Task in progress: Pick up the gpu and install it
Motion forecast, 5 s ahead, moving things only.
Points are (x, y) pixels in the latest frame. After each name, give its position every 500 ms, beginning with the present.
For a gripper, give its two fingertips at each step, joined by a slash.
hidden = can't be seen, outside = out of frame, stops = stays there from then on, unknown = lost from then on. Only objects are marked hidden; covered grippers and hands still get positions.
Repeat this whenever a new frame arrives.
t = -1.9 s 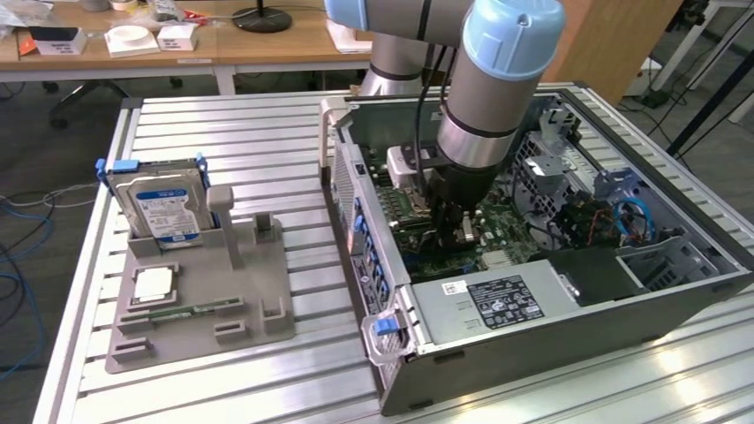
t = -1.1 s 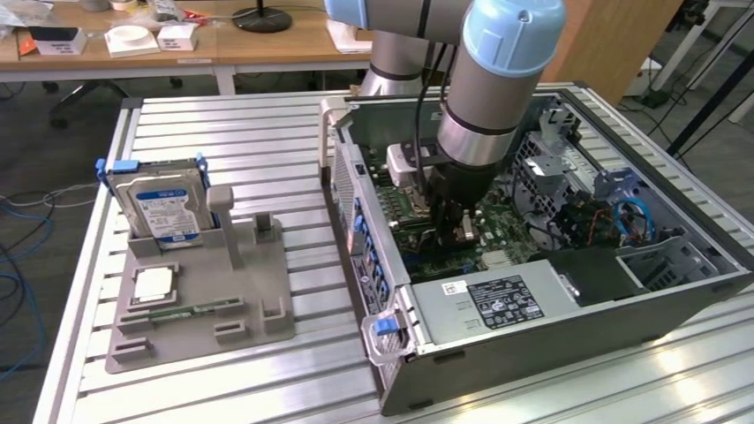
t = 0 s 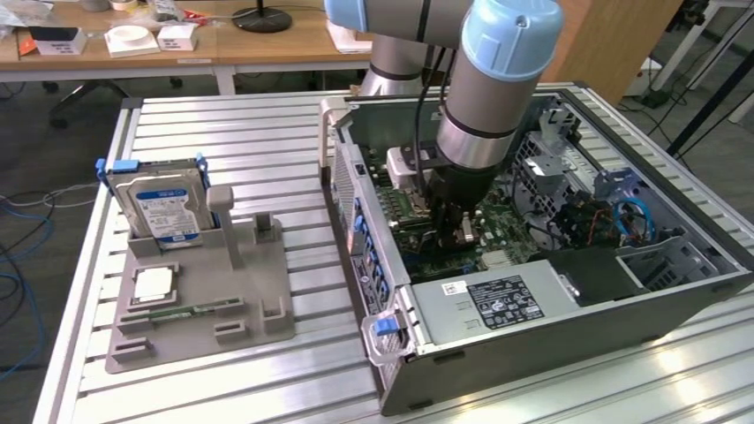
gripper: (432, 243)/(435, 252) (432, 243)/(435, 252) (432, 243)/(435, 252) (432, 243)/(435, 252) (431, 239)/(436, 255) (430, 234)/(439, 258) (432, 224)/(442, 251) (434, 219)/(444, 246) (435, 225)/(442, 242) (437, 230)/(440, 236) (438, 233)/(438, 233)

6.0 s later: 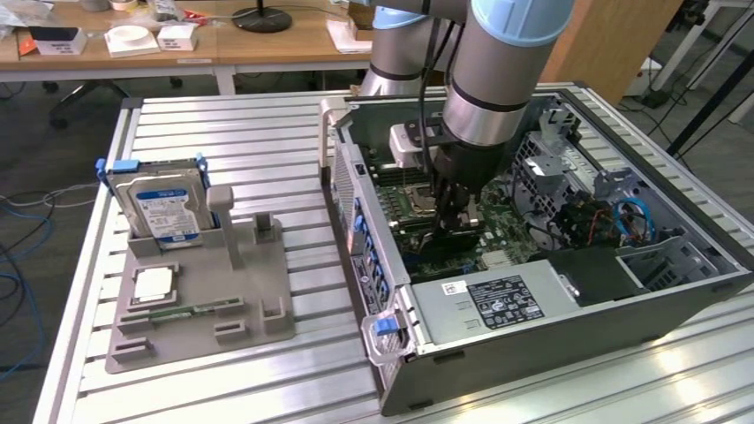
gripper: (438, 233)/(438, 233) (439, 230)/(440, 230) (440, 229)/(440, 230) (440, 229)/(440, 230) (440, 229)/(440, 230) (439, 230)/(439, 231) (438, 231)/(438, 231) (437, 232)/(437, 233) (436, 232)/(436, 233) (438, 223)/(438, 223) (429, 218)/(429, 218)

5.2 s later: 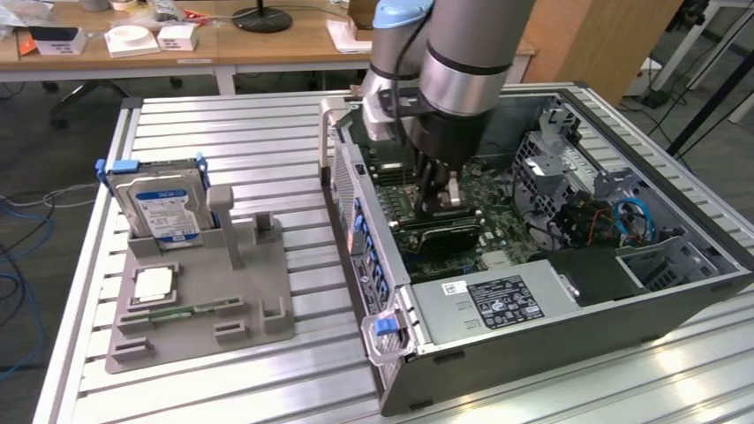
gripper: (423, 217)/(423, 218) (407, 217)/(407, 217) (396, 219)/(396, 219) (392, 221)/(392, 221) (387, 222)/(387, 222) (385, 220)/(385, 220) (385, 219)/(385, 219) (385, 213)/(385, 214) (386, 217)/(386, 217) (385, 220)/(385, 220) (384, 223)/(384, 224)

